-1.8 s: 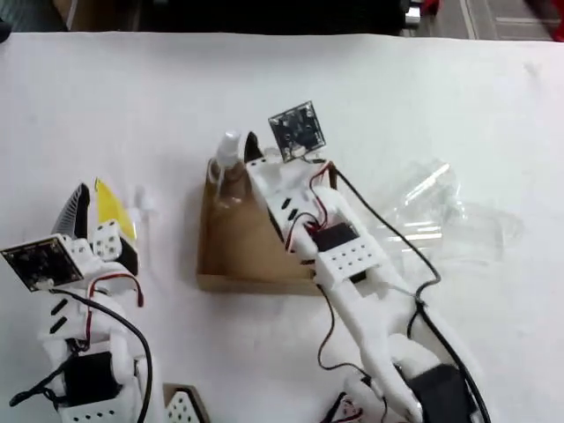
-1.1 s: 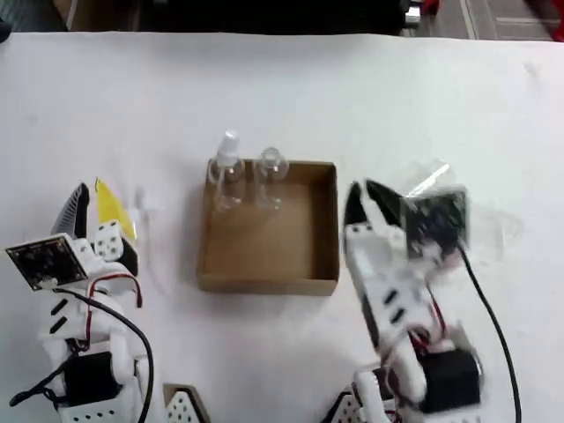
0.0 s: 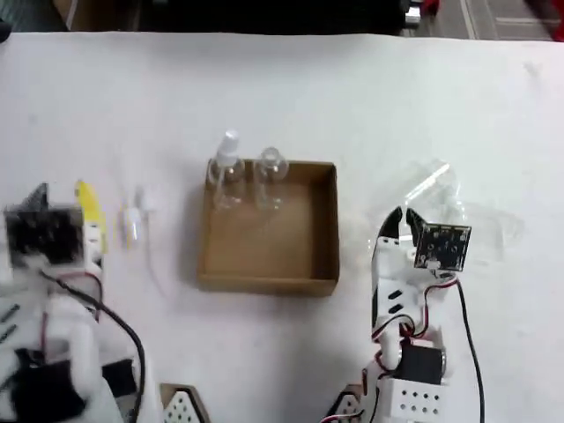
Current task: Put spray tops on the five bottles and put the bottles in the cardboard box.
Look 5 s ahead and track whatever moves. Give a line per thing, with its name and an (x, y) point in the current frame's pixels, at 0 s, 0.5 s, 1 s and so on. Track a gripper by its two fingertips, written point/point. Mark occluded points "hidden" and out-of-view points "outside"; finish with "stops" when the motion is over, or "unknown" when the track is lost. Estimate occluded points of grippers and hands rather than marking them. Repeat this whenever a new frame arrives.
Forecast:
white spray top with tube: (147, 225) (147, 225) (147, 225) (147, 225) (145, 220) hidden hidden (99, 135) (99, 153) (140, 135) (210, 100)
white spray top with tube: (130, 220) (130, 220) (130, 220) hidden hidden hidden hidden (114, 226) hidden hidden hidden
left gripper: (45, 183)/(79, 181) (55, 189)/(95, 185) (123, 187)/(162, 193) (123, 187)/(172, 188) (132, 192)/(158, 194) (129, 179)/(147, 181) (131, 137)/(154, 140) (100, 112)/(126, 111) (94, 127)/(123, 130) (136, 103)/(163, 108) (207, 69)/(230, 75)

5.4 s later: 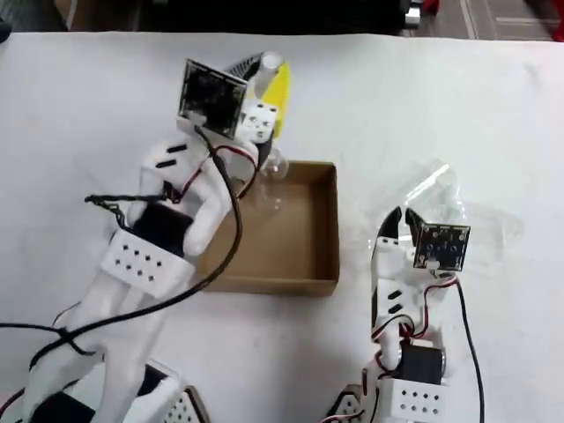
white spray top with tube: (266, 79) (269, 85) (270, 105) (271, 139) (274, 151) stops
left gripper: (264, 54)/(285, 61) (267, 59)/(288, 67) (268, 80)/(288, 88) (271, 93)/(296, 103) (177, 88)/(200, 94) (121, 157)/(142, 157) (122, 179)/(146, 177) (134, 184)/(161, 183) (145, 189)/(175, 189) (145, 190)/(176, 191) (145, 192)/(176, 193)
right gripper: (399, 206)/(408, 208) (399, 206)/(408, 208) (398, 206)/(408, 208) (398, 206)/(408, 208) (398, 206)/(414, 207) (397, 206)/(432, 208) (400, 202)/(442, 201) (404, 197)/(450, 193) (409, 191)/(457, 185) (431, 208)/(471, 190) (454, 224)/(485, 195)

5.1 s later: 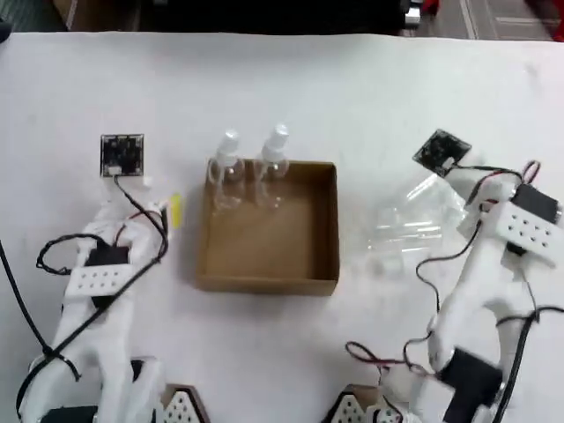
clear plastic bottle: (409, 237) (412, 229) (412, 225) (411, 223) (410, 222) (408, 225) (404, 232) (402, 235) (402, 235) (398, 237) (391, 241)
clear plastic bottle: (479, 226) hidden hidden hidden hidden hidden hidden hidden (492, 233) stops
left gripper: (145, 192)/(176, 194) (145, 192)/(176, 194) (145, 192)/(176, 194) (145, 192)/(176, 194) (145, 192)/(176, 194) (145, 192)/(176, 194) (145, 192)/(176, 194) (145, 192)/(176, 194) (137, 188)/(168, 189) (131, 185)/(163, 186) (131, 185)/(162, 185)
right gripper: (458, 227)/(488, 196) (439, 235)/(465, 198) (436, 236)/(461, 198) (435, 234)/(458, 198) (434, 233)/(457, 198) (436, 226)/(458, 193) (443, 210)/(463, 180) (437, 220)/(457, 189) (401, 247)/(413, 208) (378, 260)/(385, 217) (374, 262)/(380, 221)

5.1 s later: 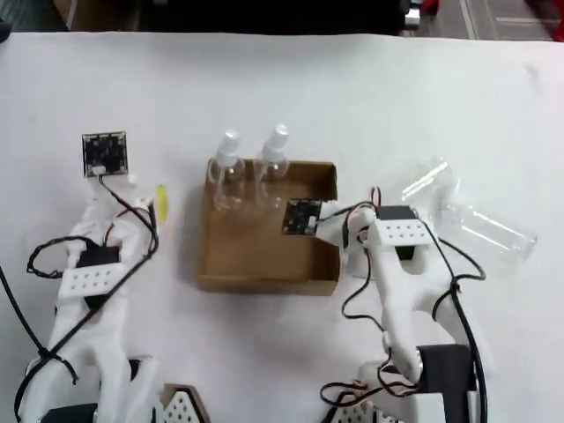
clear plastic bottle: (389, 241) (388, 241) hidden (475, 246) (462, 227) (418, 203) (399, 204) (397, 195) (394, 185) (397, 185) (400, 187)
right gripper: (374, 263)/(379, 222) (384, 257)/(393, 224) (424, 244)/(451, 224) (464, 233)/(496, 236) (465, 208)/(495, 219) (401, 181)/(435, 189) (382, 182)/(416, 185) (382, 171)/(414, 175) (382, 160)/(413, 165) (385, 159)/(416, 165) (390, 161)/(421, 167)

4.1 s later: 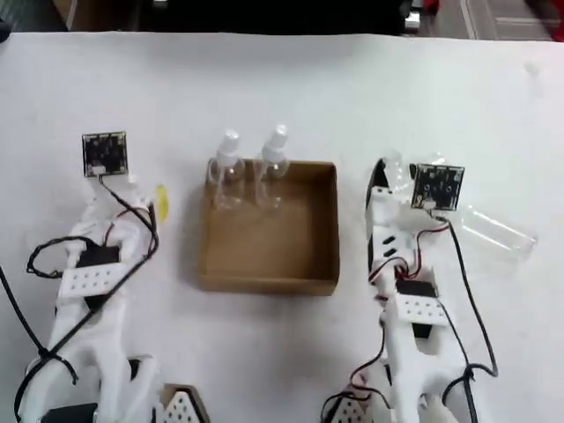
clear plastic bottle: (394, 183) (397, 185) (401, 187) (403, 189) (406, 191) (409, 196) (411, 200) stops
right gripper: (382, 158)/(412, 163) (386, 160)/(417, 165) (391, 161)/(422, 167) (395, 165)/(426, 171) (396, 172)/(429, 176) (398, 179)/(435, 182) (405, 177)/(444, 180) (402, 178)/(444, 181) (396, 182)/(439, 185) (399, 184)/(435, 186) (407, 184)/(432, 186)

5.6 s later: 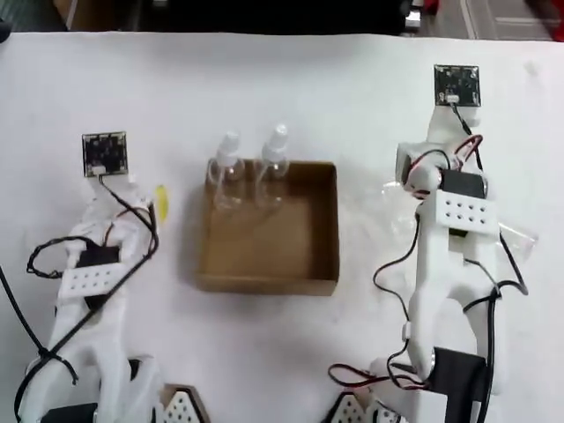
clear plastic bottle: (417, 202) (417, 206) (418, 211) (392, 201) (348, 182) (321, 177) (314, 179) stops
right gripper: (414, 185)/(429, 187) (418, 189)/(434, 192) (422, 194)/(438, 196) (395, 181)/(412, 182) (348, 156)/(366, 156) (318, 149)/(337, 147) (308, 153)/(328, 151) (306, 155)/(326, 153) (304, 152)/(324, 149) (304, 149)/(325, 146) (307, 146)/(328, 144)

